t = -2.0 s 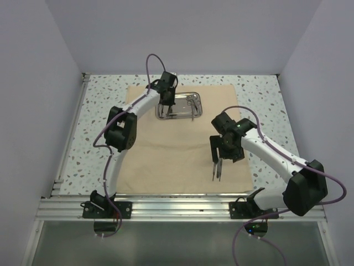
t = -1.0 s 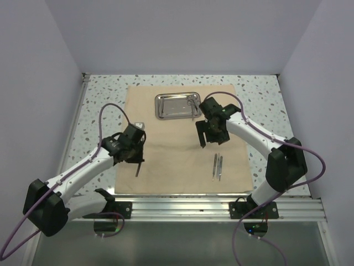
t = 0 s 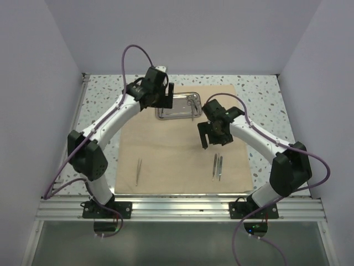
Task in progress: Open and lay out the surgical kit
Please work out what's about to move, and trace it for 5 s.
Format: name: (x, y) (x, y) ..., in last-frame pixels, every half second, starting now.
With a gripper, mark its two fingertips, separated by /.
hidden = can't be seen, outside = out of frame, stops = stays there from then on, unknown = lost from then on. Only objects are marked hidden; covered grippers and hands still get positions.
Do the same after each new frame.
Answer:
steel tweezers: (162, 106) (162, 106) (162, 106) (162, 106) (163, 107) (163, 107) (164, 108) (164, 108) (164, 108) (157, 125) (145, 154)
slim steel tweezers: (163, 106) (163, 106) (163, 106) (163, 106) (164, 106) (166, 106) (179, 107) stops
robot's left gripper: (153, 103)/(170, 105) (155, 97)/(167, 98) (157, 106)/(166, 107) (160, 112)/(168, 113) (164, 111)/(165, 111) (164, 108)/(165, 108) (162, 107)/(166, 108) (162, 108)/(167, 110) (164, 113)/(164, 113) (158, 105)/(158, 105) (145, 158)/(145, 158)
robot's right gripper: (205, 147)/(222, 144) (211, 144)/(228, 142) (210, 146)/(227, 143) (208, 144)/(225, 142) (207, 144)/(224, 141) (207, 144)/(224, 141) (207, 144)/(224, 141) (209, 148)/(226, 145) (209, 148)/(226, 145) (208, 147)/(224, 145) (201, 142)/(217, 138)

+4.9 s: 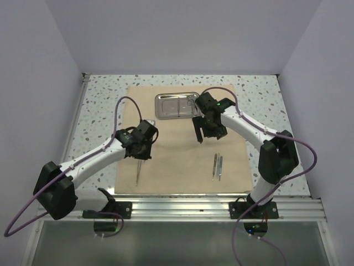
steel tweezers: (146, 151) (142, 168) (141, 175) stops
slim steel tweezers: (179, 107) (179, 107) (179, 107) (179, 107) (178, 107) (176, 107) (174, 107) hidden (148, 165) stops
robot's left gripper: (146, 157)/(146, 157) (139, 178)/(139, 178) (143, 149)/(161, 150) (164, 105)/(178, 107) (171, 110)/(182, 112) (176, 111)/(176, 111) (165, 104)/(165, 104) (140, 162)/(140, 162) (130, 168)/(147, 169) (125, 170)/(142, 171) (126, 170)/(142, 171)
robot's right gripper: (201, 142)/(217, 138) (200, 142)/(216, 138) (205, 145)/(220, 142) (213, 151)/(229, 149) (219, 155)/(236, 154) (219, 156)/(236, 155) (211, 147)/(228, 145) (183, 98)/(198, 97) (190, 103)/(201, 104) (192, 111)/(197, 111) (194, 110)/(196, 110)

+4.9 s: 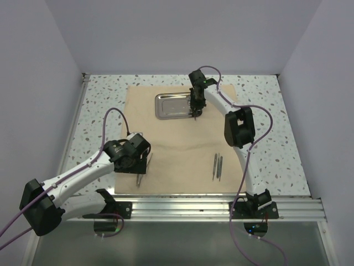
robot's right gripper: (194, 110)/(196, 110) (195, 111)/(199, 111) (197, 107)/(201, 107) (197, 107)/(201, 107) (196, 107)/(199, 107) (196, 109)/(199, 109) (196, 109)/(198, 109) (196, 104)/(199, 104) (196, 109)/(202, 109) (198, 118)/(203, 117) (199, 117)/(199, 117)

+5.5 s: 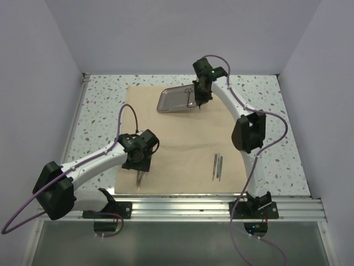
ring-handled steel forceps: (198, 97) (201, 104) (202, 115) (191, 155) (180, 172) stops
steel surgical scissors: (189, 97) (175, 106) (175, 106) (175, 106) (175, 106) (175, 106) (175, 106) (174, 106) (174, 105) (173, 104) (174, 120)
robot's left gripper: (130, 168)/(144, 170) (131, 167)/(145, 169) (134, 156)/(149, 159) (144, 120)/(160, 122) (153, 109)/(166, 111) (167, 99)/(179, 101) (175, 103)/(186, 107) (173, 103)/(180, 105) (170, 107)/(173, 108) (172, 107)/(172, 107) (170, 105)/(170, 105)
robot's right gripper: (199, 104)/(199, 104) (200, 112)/(201, 112) (201, 123)/(201, 123) (192, 164)/(193, 164) (174, 176)/(190, 174) (184, 143)/(203, 140) (201, 146)/(221, 143) (200, 145)/(219, 143) (199, 144)/(218, 142) (199, 143)/(218, 141) (201, 131)/(220, 129)

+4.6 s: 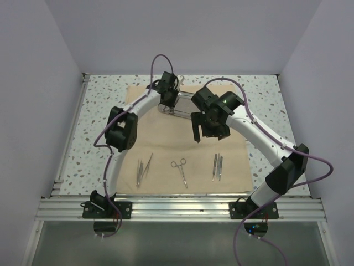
steel surgical scissors: (173, 104) (174, 127) (172, 164) (169, 188) (168, 197) (168, 197) (169, 197) (171, 197) stops
robot's left gripper: (172, 105)/(172, 105) (171, 117)/(171, 117) (164, 172)/(164, 172) (166, 175)/(169, 176) (166, 189)/(172, 193) (165, 198)/(170, 202) (166, 198)/(171, 202) (174, 191)/(174, 191) (170, 183)/(176, 187) (174, 180)/(181, 183) (172, 191)/(177, 194)
robot's right gripper: (199, 141)/(218, 138) (202, 126)/(221, 124) (193, 115)/(210, 114) (195, 120)/(212, 119) (198, 124)/(216, 123) (199, 124)/(216, 122) (200, 127)/(217, 125) (200, 126)/(217, 124) (201, 125)/(218, 124) (200, 129)/(216, 127) (198, 132)/(214, 130)

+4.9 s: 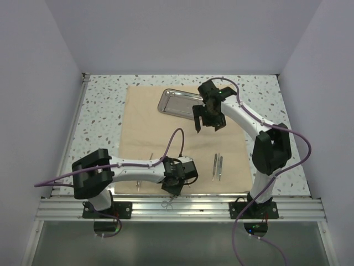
steel surgical scissors: (173, 197) (173, 199) (175, 201) (177, 196) (184, 172) (181, 167) stops
robot's left gripper: (170, 191)/(176, 193) (174, 193)/(178, 194) (177, 197)/(179, 198) (180, 192)/(181, 193) (182, 161)/(184, 162) (180, 163)/(187, 166) (164, 134)/(185, 137) (125, 127)/(148, 127) (112, 140)/(135, 141) (112, 143)/(135, 145) (115, 143)/(138, 147)
robot's right gripper: (198, 131)/(215, 130) (197, 133)/(213, 132) (198, 134)/(214, 132) (200, 132)/(215, 131) (204, 122)/(220, 122) (201, 109)/(218, 109) (182, 88)/(196, 91) (151, 103)/(164, 103) (160, 101)/(172, 101) (160, 105)/(171, 105) (169, 109)/(169, 109)

